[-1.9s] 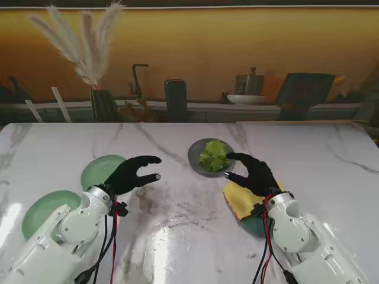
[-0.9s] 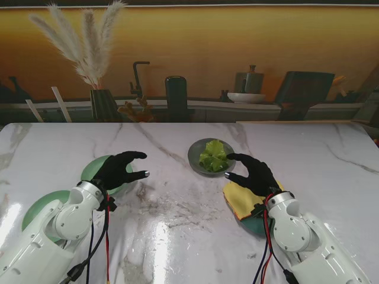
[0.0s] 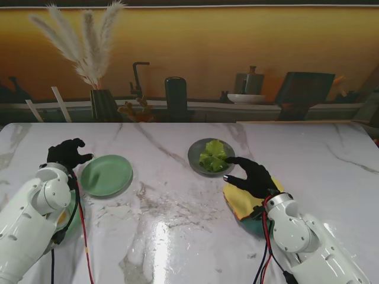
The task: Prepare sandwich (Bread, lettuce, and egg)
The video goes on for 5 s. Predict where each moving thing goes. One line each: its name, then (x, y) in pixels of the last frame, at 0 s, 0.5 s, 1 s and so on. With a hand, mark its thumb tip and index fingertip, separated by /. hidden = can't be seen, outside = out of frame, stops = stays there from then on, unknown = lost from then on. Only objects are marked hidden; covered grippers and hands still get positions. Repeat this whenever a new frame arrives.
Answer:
light green plate: (107, 175) (107, 175) (107, 175) (107, 176) (111, 180) (123, 187) (135, 198) (147, 206) (155, 208) stops
left hand: (92, 156)/(84, 145) (90, 160)/(86, 154) (92, 165)/(90, 159) (93, 167)/(92, 160) (102, 167)/(103, 160) (116, 170)/(120, 164) (130, 178)/(135, 172) (144, 184)/(149, 177) (162, 180)/(162, 175) (163, 174)/(160, 162) (147, 172)/(149, 154)
right hand: (224, 177)/(226, 160) (224, 177)/(226, 160) (224, 178)/(226, 160) (224, 178)/(226, 161) (225, 178)/(227, 160) (226, 177)/(227, 160) (226, 177)/(227, 160) (226, 177)/(228, 160) (227, 177)/(228, 160) (227, 177)/(228, 160) (240, 195)/(236, 172)

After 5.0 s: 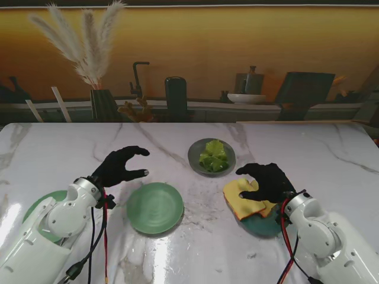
bread slice: (243, 199) (243, 199) (243, 200) (244, 199) (243, 196) (239, 188) (232, 170) (205, 174) (182, 184) (163, 192) (156, 195)
left hand: (147, 172)/(149, 154) (142, 173)/(144, 156) (141, 170)/(142, 156) (141, 170)/(142, 156) (142, 169)/(142, 155) (138, 166)/(139, 151) (136, 163)/(136, 149) (131, 162)/(131, 147) stops
right hand: (240, 195)/(236, 172) (252, 211)/(239, 190) (252, 216)/(238, 194) (253, 213)/(239, 195) (254, 206)/(245, 198) (251, 192)/(245, 186) (242, 169)/(239, 159) (215, 172)/(218, 159) (191, 181)/(193, 169) (172, 188)/(175, 177) (165, 192)/(167, 181)

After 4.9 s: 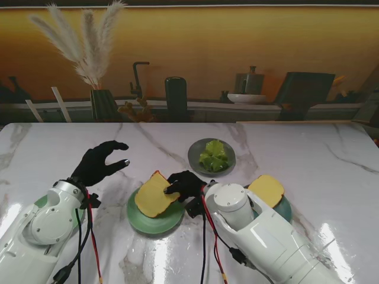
bread slice: (156, 195) (157, 197) (156, 198) (156, 197) (158, 197) (160, 202) stops
left hand: (129, 162)/(128, 147) (129, 162)/(129, 147) (130, 162)/(129, 147) (130, 162)/(129, 147) (129, 162)/(129, 147) (129, 161)/(128, 147) (129, 161)/(128, 147) (129, 167)/(129, 152) (129, 170)/(129, 153) stops
right hand: (165, 191)/(168, 180) (165, 193)/(167, 183) (165, 196)/(166, 184) (166, 199)/(165, 183) (170, 203)/(168, 182) (179, 208)/(174, 185) (193, 206)/(187, 182) (212, 194)/(209, 169) (222, 185)/(219, 162) (224, 175)/(220, 153) (219, 168)/(214, 148)

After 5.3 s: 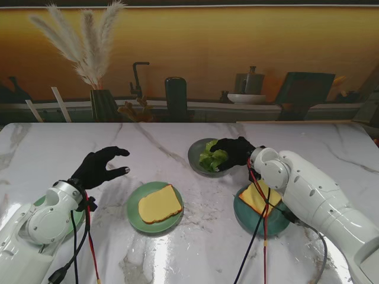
green lettuce leaf: (214, 157) (213, 157) (212, 159) (212, 161) (213, 160) (212, 157) (204, 161) (187, 172) (167, 190) (156, 194) (151, 198)
left hand: (129, 170)/(129, 154) (129, 170)/(129, 154) (128, 170)/(128, 154) (128, 170)/(128, 155) (128, 169)/(128, 155) (129, 169)/(129, 155) (128, 166)/(128, 152) (124, 164)/(124, 149) (122, 164)/(122, 149) stops
right hand: (216, 169)/(211, 150) (217, 173)/(210, 154) (219, 174)/(210, 157) (222, 171)/(212, 161) (224, 166)/(214, 160) (224, 161)/(213, 155) (216, 163)/(205, 158) (200, 173)/(189, 170) (181, 189)/(169, 188) (168, 193)/(157, 192) (162, 195)/(149, 193)

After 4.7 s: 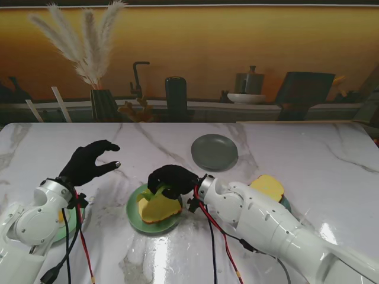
green lettuce leaf: (152, 194) (151, 201) (152, 208) stops
left hand: (120, 164)/(119, 149) (119, 164)/(119, 150) (119, 164)/(119, 151) (120, 164)/(120, 151) (121, 164)/(121, 151) (123, 165)/(123, 153) (122, 175)/(123, 159) (99, 191)/(103, 171) (75, 207)/(82, 182) (67, 219)/(76, 191) (62, 229)/(74, 198)
right hand: (163, 193)/(152, 191) (160, 197)/(146, 194) (166, 203)/(146, 196) (171, 202)/(152, 195) (183, 191)/(165, 183) (199, 185)/(186, 169) (220, 179)/(214, 158) (231, 182)/(227, 161) (236, 185)/(233, 165) (236, 187)/(234, 167) (236, 188)/(234, 169)

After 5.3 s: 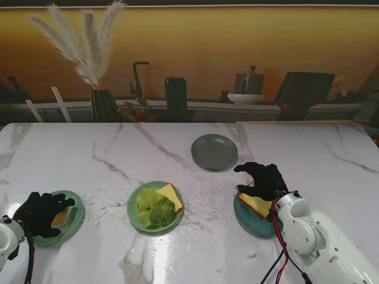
fried egg: (57, 218) (57, 218) (57, 219) (58, 219) (59, 219) (58, 221) (57, 224) (55, 223) (59, 216) (89, 200) (118, 189)
left hand: (60, 233)/(74, 202) (56, 232)/(72, 204) (52, 232)/(69, 205) (49, 231)/(67, 206) (53, 232)/(69, 206) (53, 231)/(69, 207) (53, 231)/(67, 209) (51, 229)/(64, 212) (56, 223)/(68, 208) (85, 206)/(98, 193) (113, 194)/(127, 183)

